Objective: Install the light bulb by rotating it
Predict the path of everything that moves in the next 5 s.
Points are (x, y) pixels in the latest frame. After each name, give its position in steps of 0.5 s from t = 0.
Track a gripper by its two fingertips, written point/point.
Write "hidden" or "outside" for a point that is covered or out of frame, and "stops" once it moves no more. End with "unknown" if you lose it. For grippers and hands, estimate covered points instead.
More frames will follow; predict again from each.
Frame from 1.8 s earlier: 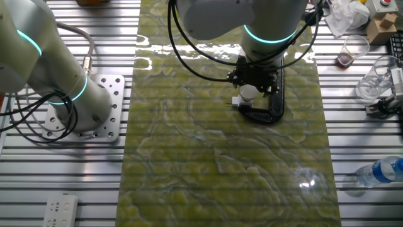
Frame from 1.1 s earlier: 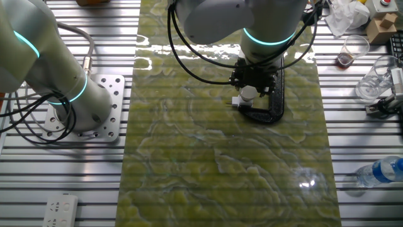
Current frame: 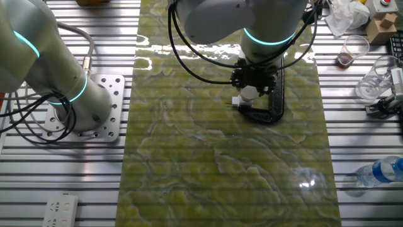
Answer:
gripper: (240, 89)/(260, 94) (242, 89)/(257, 93) (242, 89)/(257, 94) (243, 88)/(256, 96) (244, 87)/(255, 97) (245, 86)/(254, 98) (247, 86)/(252, 99) (249, 86)/(250, 100) (249, 86)/(249, 100) (248, 86)/(250, 101) (246, 85)/(253, 101)

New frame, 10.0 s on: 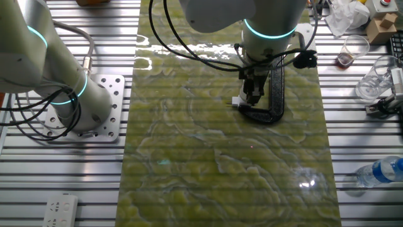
gripper: (248, 87)/(249, 100) (249, 87)/(249, 100) (247, 85)/(250, 102) (243, 82)/(255, 103) (241, 85)/(257, 98) (237, 85)/(262, 96) (236, 87)/(262, 94) (236, 88)/(262, 94) (236, 88)/(263, 93) (239, 90)/(260, 93) (240, 90)/(258, 94)

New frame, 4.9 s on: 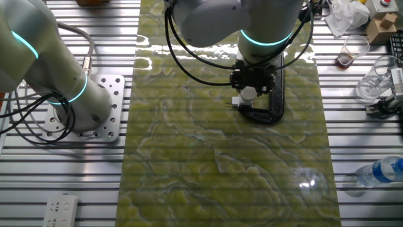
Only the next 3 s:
gripper: (240, 90)/(258, 94) (241, 90)/(256, 94) (243, 88)/(256, 96) (244, 87)/(255, 98) stops

